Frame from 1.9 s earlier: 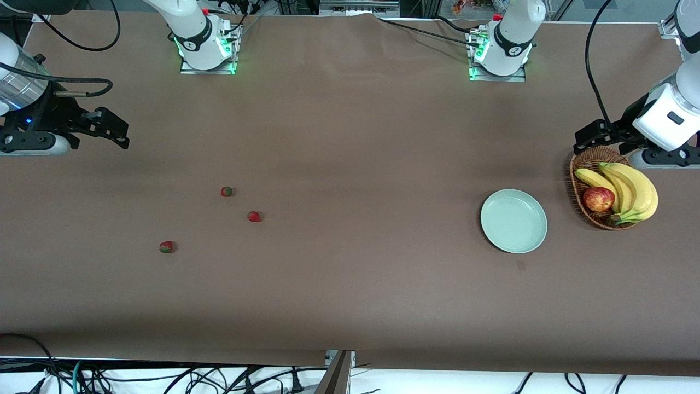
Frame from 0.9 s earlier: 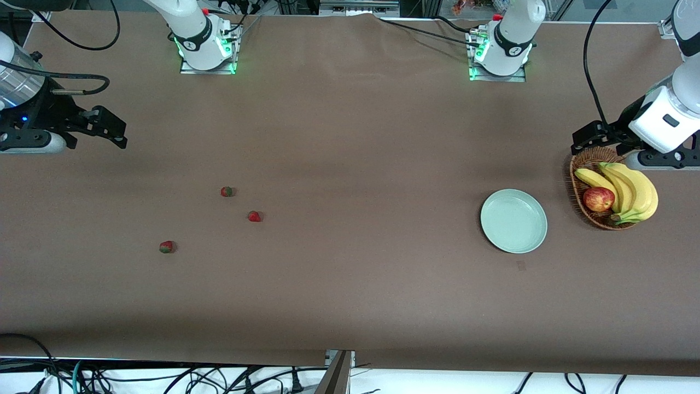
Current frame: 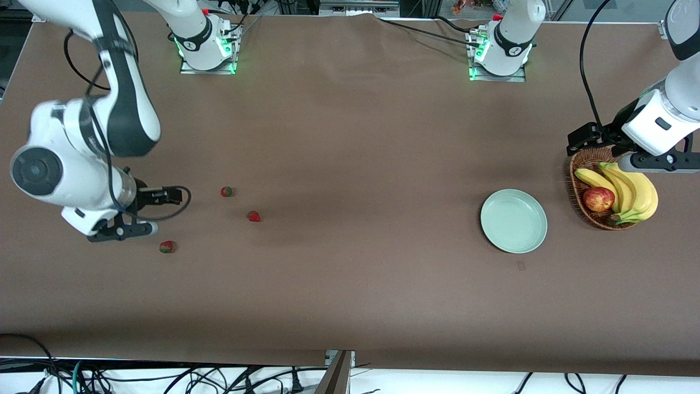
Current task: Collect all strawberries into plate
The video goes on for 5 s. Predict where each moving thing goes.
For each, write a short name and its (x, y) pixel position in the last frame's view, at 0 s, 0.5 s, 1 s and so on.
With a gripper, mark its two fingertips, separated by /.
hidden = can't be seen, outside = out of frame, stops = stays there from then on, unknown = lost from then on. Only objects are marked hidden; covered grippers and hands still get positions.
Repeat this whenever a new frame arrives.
robot's left gripper: (569, 152)/(610, 153) (568, 151)/(609, 151) (566, 151)/(607, 152) (565, 152)/(606, 153) (565, 152)/(606, 153) (565, 152)/(606, 153) (563, 155)/(603, 155) (561, 156)/(600, 156) (558, 155)/(598, 156) (548, 157)/(587, 158) (540, 158)/(578, 161)
robot's right gripper: (140, 208)/(176, 204) (134, 234)/(166, 226) (141, 237)/(169, 230) (148, 242)/(174, 236) (155, 252)/(173, 248) (161, 253)/(171, 250) (172, 252)/(182, 250) (220, 255)/(230, 254) (324, 232)/(333, 233) (389, 207)/(397, 210) (404, 197)/(417, 202)

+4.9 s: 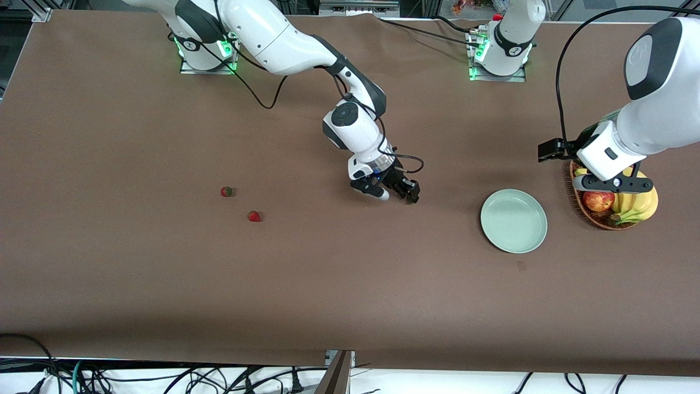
red strawberry: (254, 217) (254, 217) (254, 217) (254, 217) (254, 217) (254, 217) (254, 217) (254, 217) (253, 219) (265, 220) (304, 219)
robot's left gripper: (541, 158)/(579, 161) (534, 160)/(571, 163) (476, 195)/(509, 194) (419, 241)/(446, 229) (405, 247)/(430, 235) (401, 245)/(427, 233) (400, 244)/(424, 233) (405, 242)/(415, 237) (430, 225)/(441, 220) (497, 219)/(511, 215) (496, 223)/(510, 220)
robot's right gripper: (406, 198)/(416, 201) (390, 208)/(412, 215) (335, 241)/(362, 248) (281, 253)/(309, 257) (232, 231)/(262, 230) (234, 214)/(262, 213) (240, 215)/(262, 214) (245, 216)/(256, 215) (246, 218)/(256, 217) (256, 219)/(266, 219) (297, 213)/(307, 213)

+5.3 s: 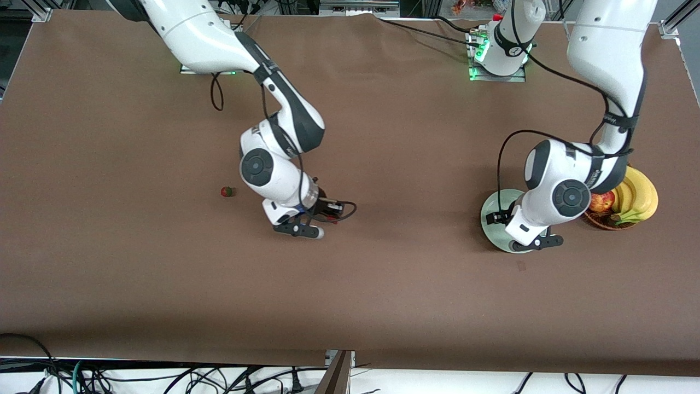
red strawberry: (332, 218) (383, 215) (414, 195) (430, 166) hidden hidden hidden hidden hidden hidden (491, 220)
robot's left gripper: (492, 220)/(518, 217) (484, 212)/(515, 206) (452, 220)/(481, 211) (446, 214)/(475, 206) (433, 169)/(461, 164) (422, 133)/(448, 132) (429, 134)/(439, 134) (432, 144)/(441, 143) (473, 180)/(483, 177) (500, 210)/(509, 208) (491, 220)/(511, 215)
robot's right gripper: (327, 215)/(337, 216) (379, 212)/(388, 214) (398, 202)/(416, 206) (371, 218)/(393, 224) (306, 225)/(332, 228) (247, 219)/(273, 220) (210, 202)/(235, 202) (207, 194)/(228, 194) (213, 194)/(225, 194) (224, 201)/(234, 201) (302, 216)/(312, 216)

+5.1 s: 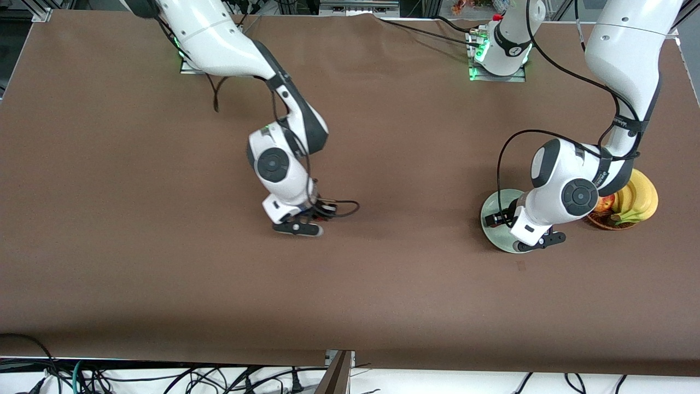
red strawberry: hidden (398, 211) hidden hidden hidden (405, 190) (405, 190) hidden hidden hidden hidden
robot's left gripper: (490, 221)/(513, 215) (494, 210)/(524, 203) (481, 213)/(510, 203) (476, 213)/(505, 203) (442, 222)/(468, 209) (406, 210)/(430, 200) (397, 201)/(417, 194) (398, 194)/(411, 190) (417, 199)/(426, 195) (488, 205)/(498, 203) (528, 215)/(539, 215)
robot's right gripper: (313, 218)/(323, 219) (378, 215)/(387, 217) (408, 201)/(419, 203) (398, 206)/(418, 210) (339, 224)/(364, 228) (259, 217)/(290, 216) (208, 184)/(244, 183) (139, 138)/(179, 137) (127, 134)/(169, 132) (121, 137)/(163, 136) (110, 136)/(154, 136)

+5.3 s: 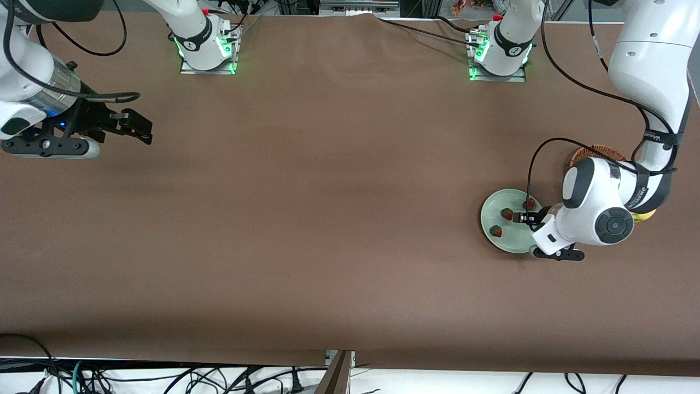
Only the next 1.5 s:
robot's left gripper: (517, 218)/(540, 219) (511, 220)/(541, 218) (550, 219)/(586, 213) (575, 177)/(619, 175)

